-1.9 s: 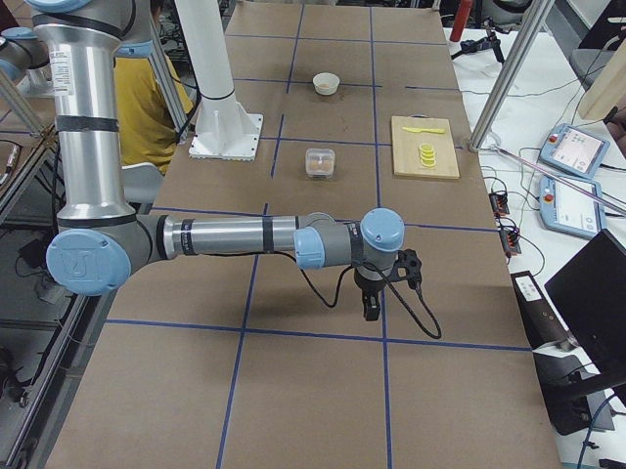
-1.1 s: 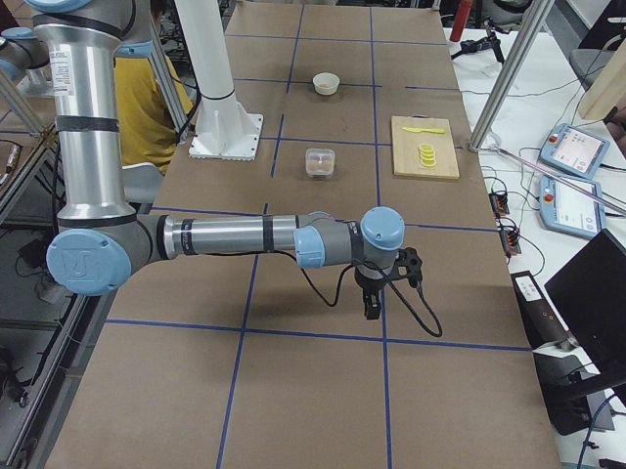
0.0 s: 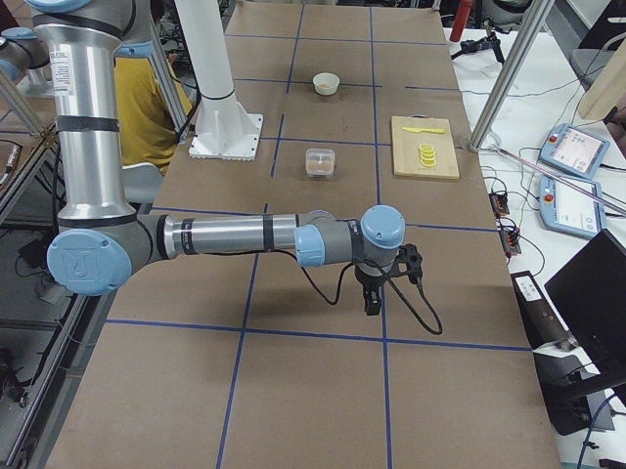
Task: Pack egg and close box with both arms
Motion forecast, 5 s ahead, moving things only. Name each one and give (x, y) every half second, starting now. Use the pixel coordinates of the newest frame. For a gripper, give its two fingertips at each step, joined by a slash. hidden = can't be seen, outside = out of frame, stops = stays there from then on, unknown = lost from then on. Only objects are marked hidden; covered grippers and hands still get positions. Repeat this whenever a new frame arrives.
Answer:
robot's left gripper: outside (355, 13)/(349, 18) (343, 42)/(338, 47) (333, 61)/(328, 65) (327, 73)/(324, 76) (325, 79)/(323, 83) (325, 82)/(323, 86) (324, 85)/(322, 89) (323, 86)/(321, 89) stops

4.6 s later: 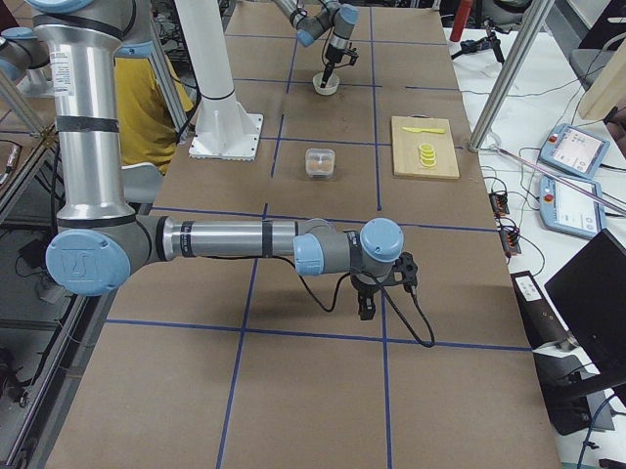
brown egg: (325, 84) (328, 82) (331, 79) (334, 79) (334, 92) (334, 106) (331, 119) (327, 132) (323, 144) (320, 149) (318, 152)
robot's left gripper: (322, 88)/(320, 92) (323, 90)/(322, 93) (323, 90)/(322, 93) (333, 78)/(332, 81) (341, 81)/(339, 83) (338, 107)/(333, 109) (327, 127)/(321, 129) (324, 142)/(316, 144) (323, 149)/(316, 152) stops

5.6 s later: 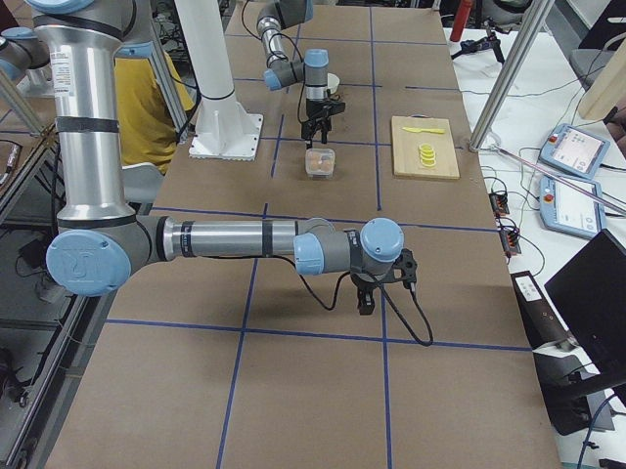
robot's left gripper: (323, 147)/(309, 153) (328, 141)/(316, 147) (348, 108)/(339, 116) (366, 65)/(359, 75) (376, 15)/(367, 24) outside/(357, 3) outside/(349, 2) stops
robot's right gripper: (358, 275)/(362, 307) (358, 274)/(362, 306) (358, 264)/(361, 295) (357, 268)/(359, 300) (361, 275)/(363, 308) (364, 283)/(366, 316) (358, 288)/(358, 321) (347, 290)/(346, 323) (348, 289)/(347, 322) (347, 266)/(347, 297) (342, 217)/(340, 235)

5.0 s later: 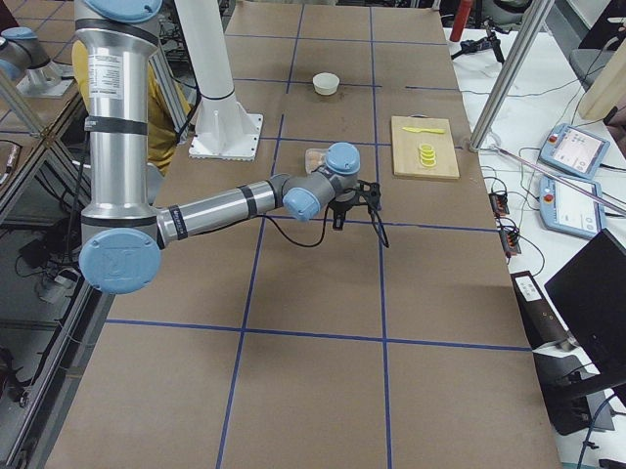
robot's right gripper: (341, 215)/(339, 231) (331, 184)/(331, 184) (323, 145)/(323, 145) (338, 149)/(338, 149) (354, 212)/(352, 224) (357, 268)/(359, 299) (349, 293)/(353, 326) (351, 289)/(354, 323) (353, 289)/(356, 322) (354, 286)/(357, 320) (353, 284)/(356, 317)

